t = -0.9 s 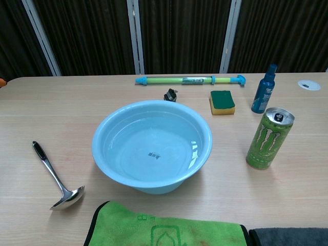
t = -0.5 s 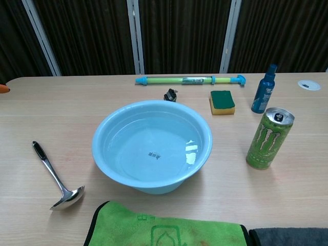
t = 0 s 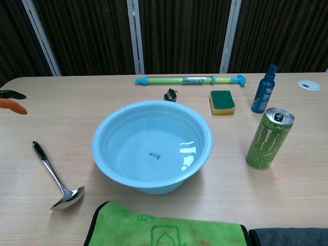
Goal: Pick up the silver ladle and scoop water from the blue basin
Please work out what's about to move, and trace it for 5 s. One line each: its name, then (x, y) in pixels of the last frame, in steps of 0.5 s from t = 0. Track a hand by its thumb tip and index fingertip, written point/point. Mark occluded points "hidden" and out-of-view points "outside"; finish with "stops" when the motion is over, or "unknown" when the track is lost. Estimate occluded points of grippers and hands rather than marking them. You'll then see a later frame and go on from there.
five-fingered robot hand: (0, 137)/(27, 113) (31, 145)/(39, 135) (44, 166)/(50, 159) (37, 171)/(44, 163) (40, 171)/(46, 165) (45, 170)/(51, 163) (48, 170)/(55, 163) (50, 171)/(55, 165) (48, 169)/(52, 165) (45, 165)/(47, 161) (39, 163)/(42, 159)

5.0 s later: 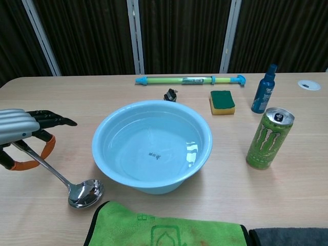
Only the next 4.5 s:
silver ladle with black handle: (61, 177) (55, 175) (51, 171) (63, 150) (88, 121) (122, 119) (145, 134) (139, 139) (129, 126) (130, 105)
five-fingered robot hand: (39, 163)/(42, 159) (33, 155)/(36, 153) (27, 146)/(30, 145) (33, 115)/(37, 114) (60, 92)/(64, 91) (100, 94)/(103, 92) (127, 109)/(130, 108) (123, 117)/(126, 115) (113, 106)/(116, 104) (113, 85)/(116, 83)

